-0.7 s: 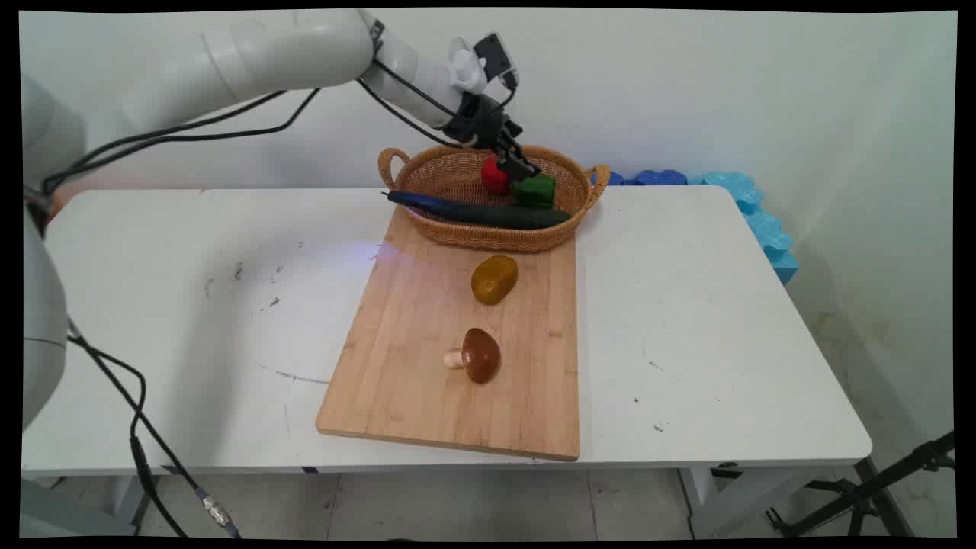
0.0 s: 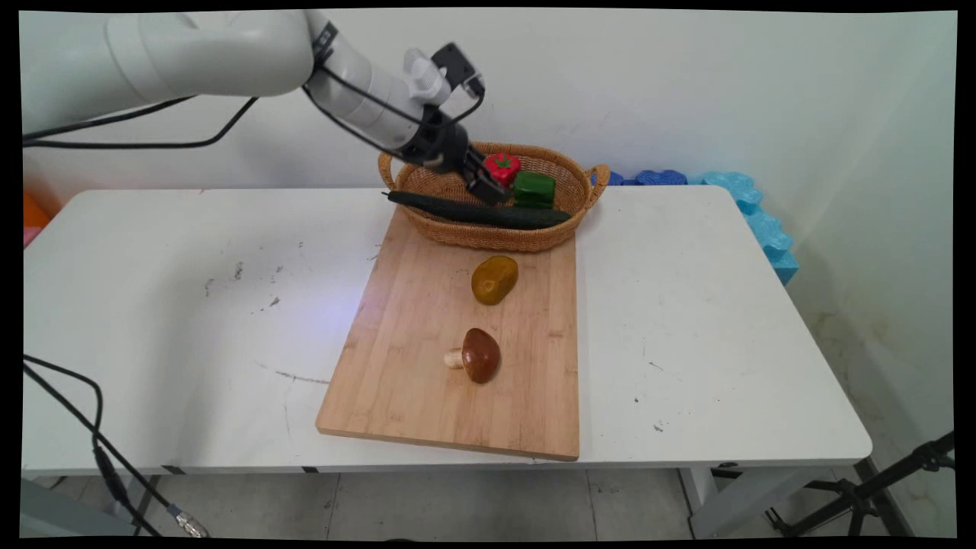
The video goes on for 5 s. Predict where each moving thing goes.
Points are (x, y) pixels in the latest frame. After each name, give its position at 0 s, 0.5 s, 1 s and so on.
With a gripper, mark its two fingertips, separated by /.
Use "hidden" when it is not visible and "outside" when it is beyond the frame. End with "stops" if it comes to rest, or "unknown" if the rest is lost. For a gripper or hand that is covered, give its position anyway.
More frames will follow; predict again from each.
yellow-brown potato: (494, 279) (494, 279) (494, 279) (494, 279) (494, 279) (495, 269) (497, 237) (499, 206) (492, 190) (480, 182) (471, 177)
black robot gripper: (496, 203)/(508, 192) (499, 234)/(505, 220) (502, 265)/(502, 249) (504, 290)/(500, 271) (503, 290)/(499, 270) (502, 279)/(499, 259) (502, 248)/(499, 226) (502, 216)/(499, 194) (492, 202)/(491, 179) (478, 195)/(479, 172) (468, 191)/(470, 168)

